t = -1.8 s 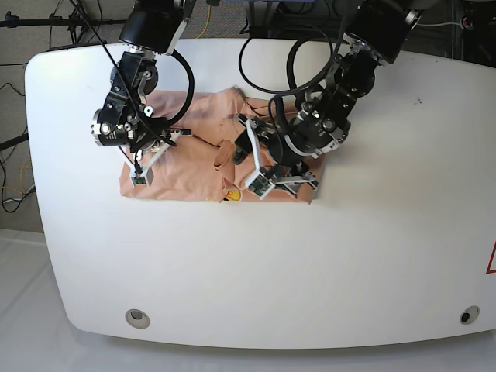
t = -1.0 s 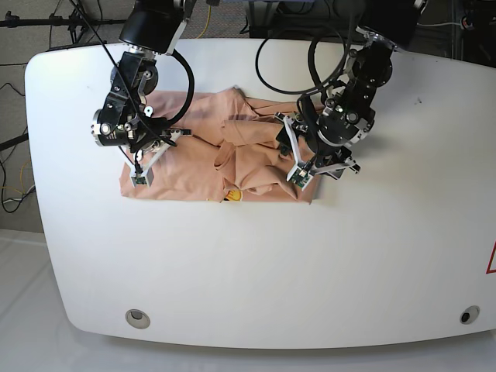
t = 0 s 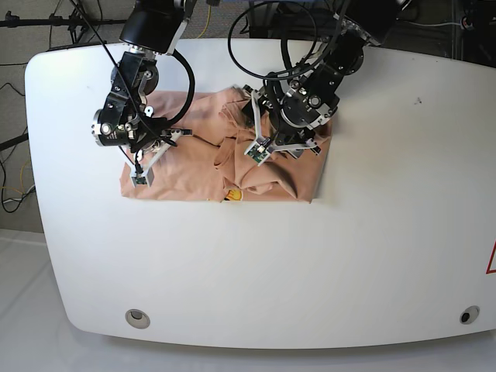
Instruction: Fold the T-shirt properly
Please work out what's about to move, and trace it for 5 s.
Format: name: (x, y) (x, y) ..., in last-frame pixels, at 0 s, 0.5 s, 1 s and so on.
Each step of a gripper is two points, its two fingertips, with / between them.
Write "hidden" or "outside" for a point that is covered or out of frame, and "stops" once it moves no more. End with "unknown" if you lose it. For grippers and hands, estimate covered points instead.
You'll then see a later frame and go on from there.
robot's left gripper: (273, 147)/(253, 130) (265, 143)/(245, 126) (266, 147)/(246, 130) (264, 173)/(242, 155) (278, 174)/(257, 157) (273, 172)/(264, 165) (276, 180)/(273, 178) (281, 194)/(278, 191) (281, 184)/(277, 182) (285, 181)/(281, 178) (284, 181)/(281, 179)

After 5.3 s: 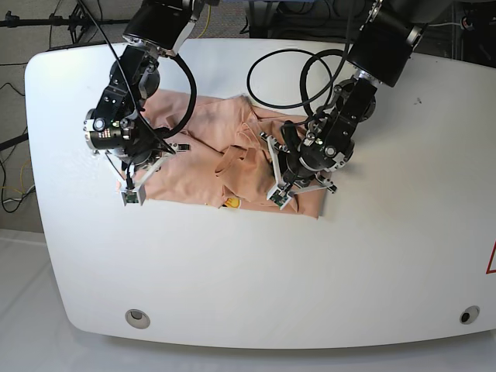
peach T-shirt: (225, 155) (225, 155) (225, 155) (225, 155) (226, 155) (228, 155) (227, 155) (228, 157) (238, 159) (246, 159) (246, 159)
robot's left gripper: (282, 179)/(279, 177) (285, 178)/(282, 175) (285, 177)/(281, 175) (285, 177)/(281, 175) (284, 176)/(281, 173) (284, 176)/(281, 173) (284, 175)/(281, 173) (275, 175)/(272, 172) (268, 173)/(265, 170) (268, 173)/(265, 171) (269, 179)/(261, 172)
robot's right gripper: (157, 167)/(157, 167) (153, 156)/(135, 153) (134, 147)/(118, 141) (138, 151)/(129, 143) (157, 158)/(148, 151) (170, 156)/(168, 155) (162, 157)/(161, 157) (170, 174)/(168, 173) (191, 178)/(189, 178) (213, 183)/(212, 183) (212, 182)/(210, 182)

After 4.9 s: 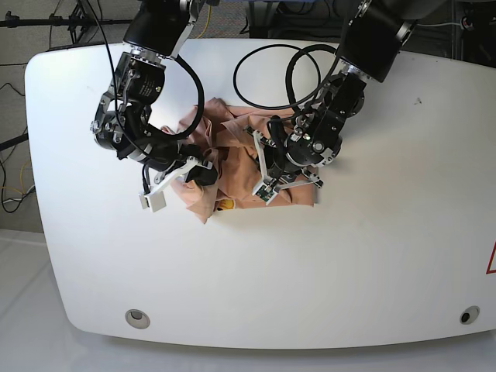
peach T-shirt: (246, 159) (246, 159) (254, 159) (263, 158) (267, 159) (270, 160) (270, 160) (270, 159) (269, 159) (274, 158) (274, 158)
robot's left gripper: (268, 176)/(264, 173) (269, 198)/(247, 182) (308, 218)/(283, 205) (357, 200)/(333, 189) (358, 163)/(335, 153) (350, 166)/(329, 156) (344, 166)/(322, 156) stops
robot's right gripper: (212, 183)/(210, 182) (211, 182)/(210, 182) (212, 182)/(210, 182) (242, 179)/(240, 179) (259, 175)/(257, 175) (257, 176)/(255, 176) (268, 174)/(266, 175) (282, 175)/(280, 175) (293, 161)/(278, 162) (315, 153)/(300, 157) (320, 160)/(305, 165)

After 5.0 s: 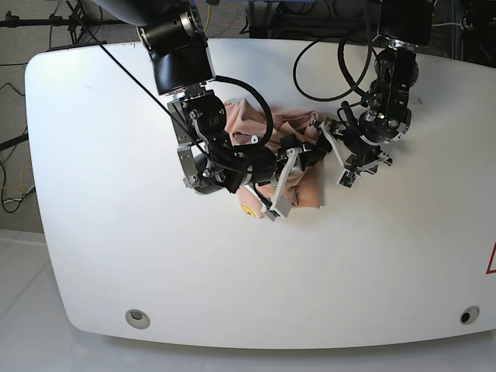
peach T-shirt: (274, 158) (278, 157) (288, 153) stops
robot's left gripper: (343, 167)/(322, 156) (351, 174)/(329, 164) (363, 177)/(341, 167) (372, 194)/(349, 184) (397, 200)/(374, 193) (445, 198)/(421, 195) (447, 190)/(424, 187) (446, 186)/(422, 182) stops
robot's right gripper: (320, 160)/(305, 165) (337, 171)/(322, 177) (331, 186)/(315, 191) (310, 196)/(295, 198) (301, 186)/(286, 188) (292, 177)/(277, 179) (288, 177)/(273, 179) (287, 174)/(272, 175) (290, 175)/(275, 177) (318, 171)/(302, 175) (346, 181)/(330, 186)

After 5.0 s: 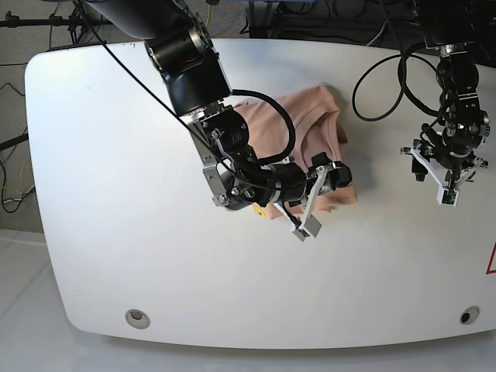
peach T-shirt: (291, 152) (292, 151) (292, 151) (292, 151) (292, 151) (292, 151) (288, 150) (281, 157) (267, 163) (257, 164) (252, 163)
robot's left gripper: (447, 186)/(423, 182) (446, 185)/(423, 182) (408, 197)/(401, 195) (373, 170)/(373, 170) (343, 149)/(343, 149) (336, 139)/(335, 138) (331, 145)/(330, 145) (327, 168)/(326, 168) (296, 190)/(295, 190) (279, 197)/(278, 197) (277, 203)/(276, 203)
robot's right gripper: (346, 181)/(330, 186) (348, 202)/(333, 205) (328, 234)/(328, 234) (310, 239)/(309, 240) (295, 230)/(294, 230) (286, 227)/(285, 227) (258, 213)/(257, 213) (242, 202)/(241, 203) (225, 190)/(224, 190) (212, 174)/(211, 174) (194, 162)/(193, 162)

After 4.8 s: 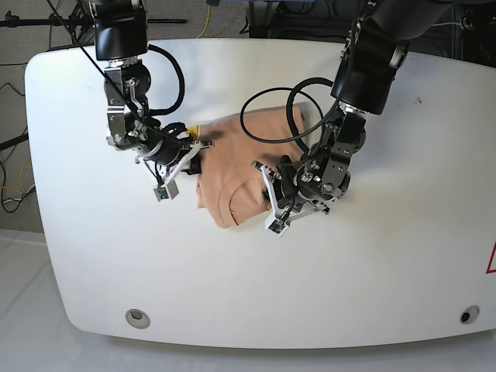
peach T-shirt: (252, 164) (252, 163) (253, 163) (253, 163) (253, 163) (253, 163) (256, 182) (257, 199) (255, 208) stops
robot's left gripper: (276, 199)/(275, 199) (277, 223)/(276, 223) (275, 243)/(274, 243) (317, 211)/(316, 210) (377, 199)/(376, 199) (399, 187)/(399, 187) (413, 177)/(413, 177) (418, 171)/(418, 171) (423, 171)/(423, 171) (459, 161)/(458, 161) (468, 106)/(467, 106)
robot's right gripper: (195, 166)/(195, 166) (194, 163)/(193, 163) (173, 167)/(172, 167) (165, 142)/(164, 142) (199, 115)/(199, 115) (243, 111)/(242, 112) (260, 137)/(259, 138) (265, 165)/(265, 166) (262, 169)/(262, 169) (185, 178)/(185, 178) (93, 101)/(93, 100)

